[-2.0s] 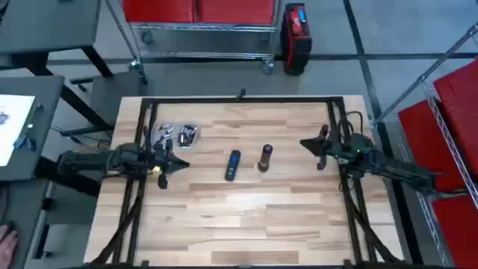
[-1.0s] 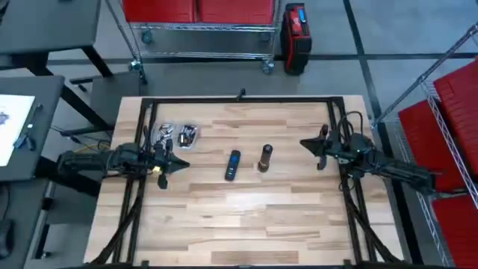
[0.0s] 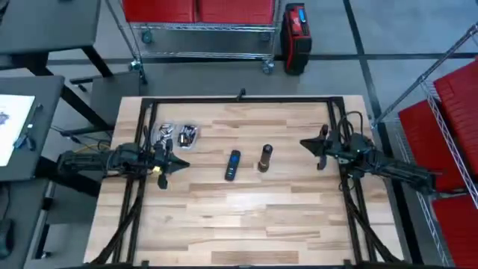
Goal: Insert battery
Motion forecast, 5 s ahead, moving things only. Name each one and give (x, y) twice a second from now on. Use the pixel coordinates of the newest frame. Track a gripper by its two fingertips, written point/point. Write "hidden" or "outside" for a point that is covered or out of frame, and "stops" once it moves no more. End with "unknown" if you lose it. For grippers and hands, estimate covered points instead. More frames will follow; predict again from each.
round flashlight end cap: (267, 149) (267, 149) (267, 149) (267, 149) (267, 149) (267, 149) (267, 149) (267, 149) (267, 148) (262, 145) (258, 140)
right gripper: (300, 143)/(300, 141) (300, 143)/(300, 141) (300, 143)/(300, 141) (300, 143)/(300, 141) (301, 141)/(301, 139) (324, 129)/(324, 126) (309, 138)/(310, 132) (284, 153)/(286, 143) (263, 163)/(265, 150) (255, 163)/(257, 153) (248, 162)/(250, 154)

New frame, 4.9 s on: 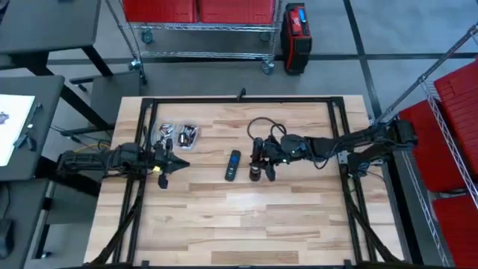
black flashlight body: (256, 161) (254, 153) (251, 144) (249, 136) (249, 135) (249, 137) (249, 138) (248, 138) (248, 138) (252, 132) (255, 123)
round flashlight end cap: (258, 142) (256, 133) (253, 124) (250, 114) (251, 113) (252, 116) (252, 117) (251, 118) (250, 118) (249, 112) (247, 105)
left gripper: (190, 165)/(190, 164) (203, 147)/(202, 144) (216, 130)/(215, 124) (229, 112)/(228, 105) (248, 123)/(248, 109) (254, 124)/(254, 110) (256, 125)/(256, 112) (256, 123)/(256, 113) (255, 122)/(255, 113) (255, 116)/(253, 107) (252, 108)/(249, 100)
right gripper: (249, 164)/(250, 156) (246, 155)/(247, 147) (243, 147)/(245, 139) (240, 139)/(242, 130) (240, 138)/(242, 129) (240, 141)/(242, 132) (240, 141)/(242, 132) (240, 142)/(241, 133) (240, 142)/(242, 133) (243, 134)/(245, 126) (246, 125)/(248, 118)

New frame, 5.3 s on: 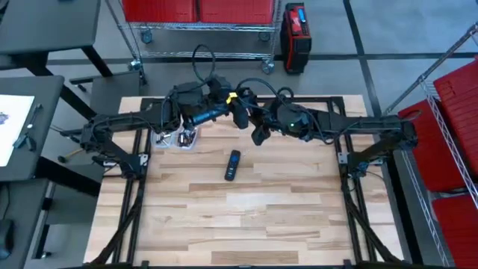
black flashlight body: (256, 118) (253, 128) (250, 137) (249, 139) (249, 138) (252, 132) (258, 121) (257, 124) (255, 126) (255, 127) (259, 133)
round flashlight end cap: (246, 102) (245, 108) (244, 116) (243, 118) (243, 118) (244, 113) (247, 105) (238, 107) (230, 113) (228, 120) (215, 129)
left gripper: (251, 105)/(247, 96) (251, 117)/(248, 98) (249, 126)/(251, 107) (249, 127)/(253, 111) (248, 125)/(252, 113) (249, 118)/(250, 108) (252, 108)/(249, 100) (243, 110)/(241, 102) (236, 114)/(235, 108) (234, 120)/(232, 117) (219, 130)/(218, 127)
right gripper: (247, 120)/(250, 114) (242, 130)/(246, 123) (238, 140)/(241, 131) (238, 142)/(240, 133) (238, 142)/(240, 132) (241, 134)/(244, 125) (248, 122)/(251, 115) (247, 126)/(251, 119) (245, 130)/(249, 122) (246, 132)/(250, 124) (251, 137)/(254, 129)

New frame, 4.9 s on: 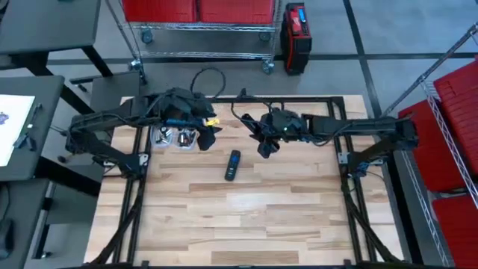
black flashlight body: (257, 131) (267, 141) (266, 140) (265, 140) (267, 146) stops
round flashlight end cap: (217, 129) (203, 130) (205, 129) (207, 127) (207, 127) (206, 128) (206, 128) hidden hidden hidden hidden
left gripper: (222, 130)/(221, 127) (206, 131)/(206, 128) (208, 129)/(208, 126) (211, 128)/(210, 125) (211, 128)/(210, 125) (210, 128)/(209, 125) (210, 128)/(209, 125) (183, 127)/(186, 122) (175, 132)/(179, 128) (173, 135)/(178, 131) (172, 136)/(178, 132)
right gripper: (249, 136)/(252, 128) (257, 141)/(260, 134) (257, 140)/(260, 134) (256, 139)/(260, 133) (255, 147)/(258, 137) (255, 145)/(258, 134) (267, 136)/(269, 121) (285, 122)/(290, 109) (286, 115)/(292, 104) stops

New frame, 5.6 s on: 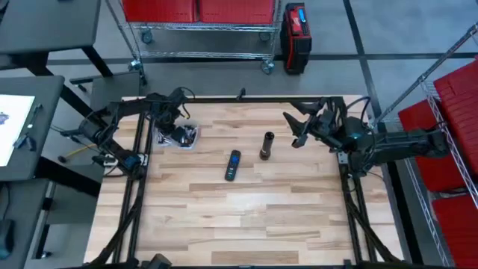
left gripper: (172, 137)/(178, 134) (172, 130)/(178, 127) (173, 131)/(179, 128) (170, 132)/(176, 129) (171, 134)/(177, 132) (172, 134)/(178, 132) (187, 137)/(193, 134) (206, 141)/(212, 138) (214, 145)/(220, 140) (217, 147)/(224, 142) (214, 147)/(225, 140)
right gripper: (282, 112)/(290, 102) (282, 113)/(288, 102) (281, 115)/(287, 103) (281, 116)/(287, 104) (281, 115)/(287, 104) (282, 115)/(287, 104) (280, 117)/(286, 105) (279, 118)/(285, 107) (278, 121)/(284, 110) stops

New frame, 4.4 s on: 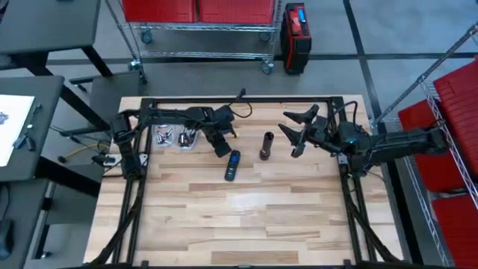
small cylindrical battery: (188, 135) (188, 135) (188, 135) (188, 135) (188, 135) (188, 135) (188, 135) hidden hidden hidden (218, 107)
left gripper: (217, 147)/(224, 143) (214, 147)/(225, 140) (193, 132)/(203, 125) (187, 131)/(197, 125) (186, 135)/(195, 130) (185, 137)/(194, 133) (186, 137)/(193, 134) (187, 134)/(192, 131) (188, 131)/(192, 129) (199, 119)/(201, 117) (221, 111)/(221, 106)
right gripper: (278, 124)/(283, 113) (278, 124)/(283, 113) (278, 125)/(283, 113) (278, 124)/(283, 113) (278, 124)/(284, 112) (278, 123)/(284, 112) (278, 123)/(284, 111) (278, 122)/(284, 111) (279, 121)/(285, 110) (281, 126)/(287, 114) (283, 153)/(287, 143)

